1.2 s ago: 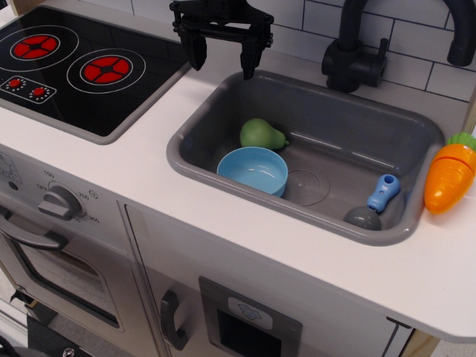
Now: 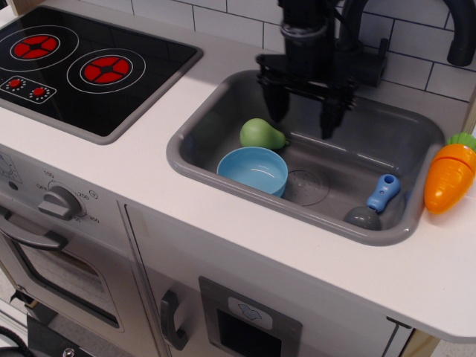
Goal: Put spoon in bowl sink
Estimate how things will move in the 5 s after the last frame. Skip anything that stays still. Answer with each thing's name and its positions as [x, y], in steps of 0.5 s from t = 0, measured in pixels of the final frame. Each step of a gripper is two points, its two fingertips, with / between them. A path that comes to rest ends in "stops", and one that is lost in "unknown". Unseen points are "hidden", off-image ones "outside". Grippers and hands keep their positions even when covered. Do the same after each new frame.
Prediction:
gray spoon with blue handle: [373, 205] [373, 205] [372, 204] [369, 201] [358, 199] [354, 198] [343, 178] [311, 150] [278, 129] [262, 132] [253, 150]
black robot gripper: [277, 121]/[326, 138] [308, 144]/[358, 159] [332, 163]/[384, 178] [337, 177]/[390, 193] [340, 182]/[382, 195] [346, 186]/[375, 194] [336, 164]/[363, 171] [308, 135]/[332, 142] [276, 115]/[299, 122] [260, 118]/[284, 124] [249, 125]/[275, 133]

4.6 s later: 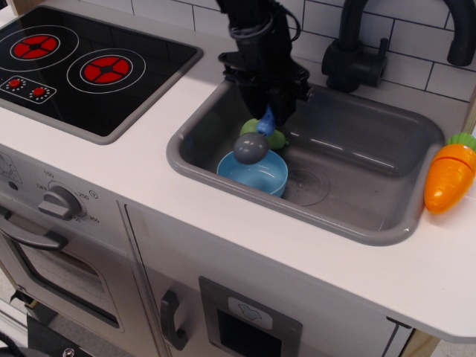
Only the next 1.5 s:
gray spoon with blue handle: [259, 135] [252, 154] [252, 161] [254, 163]
black robot gripper: [257, 119]/[281, 126] [247, 127]/[273, 135] [241, 124]/[280, 136] [239, 114]/[285, 126]

